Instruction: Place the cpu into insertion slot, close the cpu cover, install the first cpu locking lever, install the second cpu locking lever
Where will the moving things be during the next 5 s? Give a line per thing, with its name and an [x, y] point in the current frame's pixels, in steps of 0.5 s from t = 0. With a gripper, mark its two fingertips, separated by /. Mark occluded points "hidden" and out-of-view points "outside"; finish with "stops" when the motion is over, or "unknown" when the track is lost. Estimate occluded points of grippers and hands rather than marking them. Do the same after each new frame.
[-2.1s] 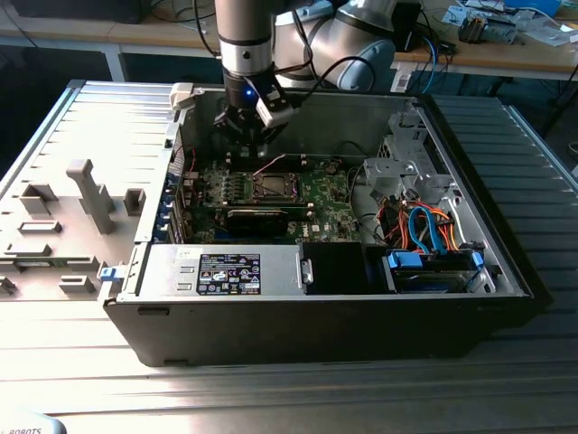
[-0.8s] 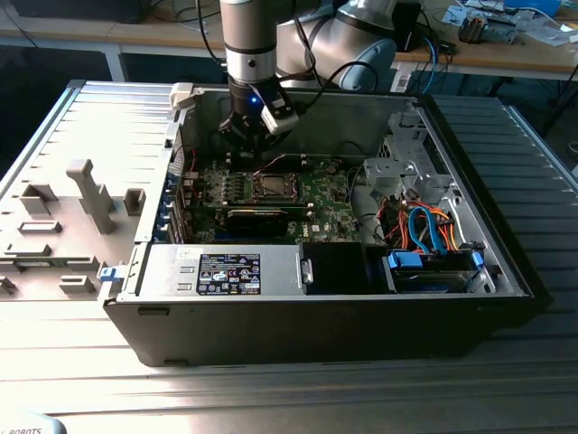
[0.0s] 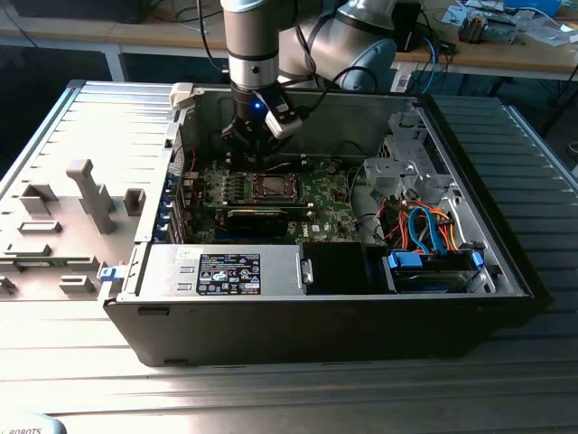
gripper: [260, 171]/[259, 171] [263, 174]/[262, 174] [264, 175]/[264, 175] [281, 173]/[281, 173] [282, 169]/[282, 169] [282, 164]/[282, 164] [283, 169]/[282, 169] [283, 177]/[283, 177] [284, 184]/[284, 184] [285, 173]/[285, 173] [285, 173]/[285, 173]

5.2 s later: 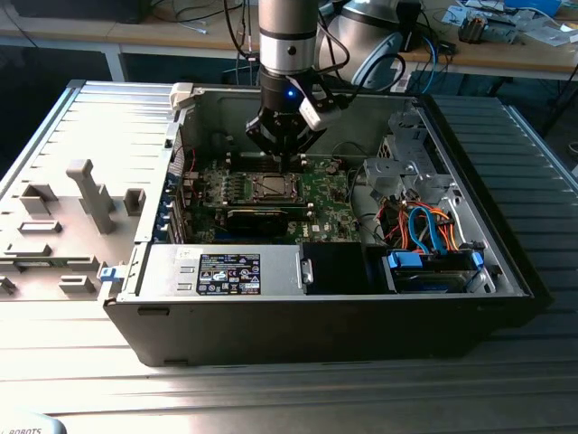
gripper: [285, 173]/[285, 173] [285, 173]/[285, 173] [285, 174]/[285, 174] [285, 182]/[285, 182] [285, 183]/[285, 184] [285, 184]/[284, 184] [281, 188]/[281, 188] [270, 194]/[270, 194] [264, 197]/[264, 197] [259, 199]/[258, 199] [255, 199]/[255, 199]

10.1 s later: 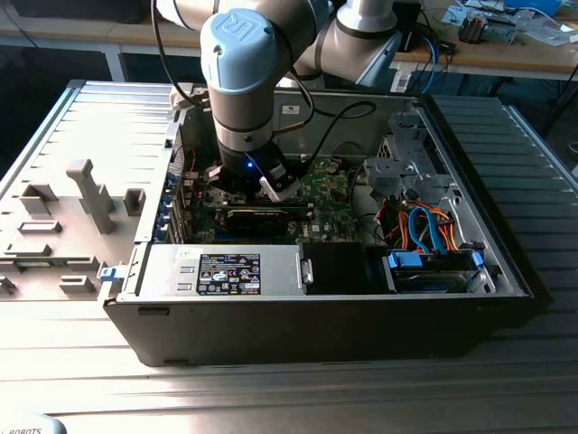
gripper: [251, 199]/[251, 199] [251, 197]/[251, 197] [251, 197]/[251, 197] [251, 196]/[251, 196] [250, 196]/[249, 196] [249, 196]/[249, 196] [249, 197]/[248, 197] [249, 196]/[248, 196] [253, 196]/[253, 196] [261, 198]/[260, 198] [264, 196]/[264, 196]

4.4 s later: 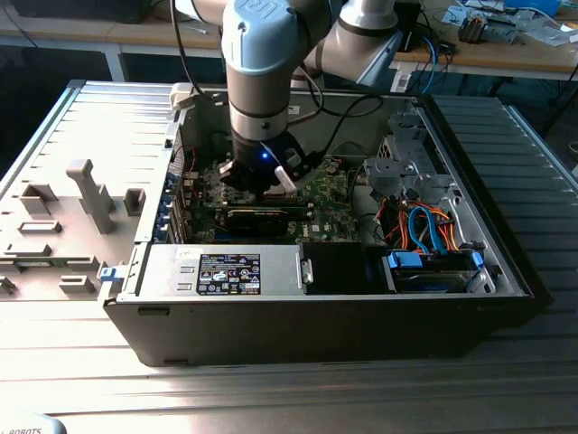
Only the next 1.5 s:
gripper: [260, 199]/[259, 199] [264, 196]/[263, 196] [268, 192]/[267, 192] [272, 190]/[271, 190]

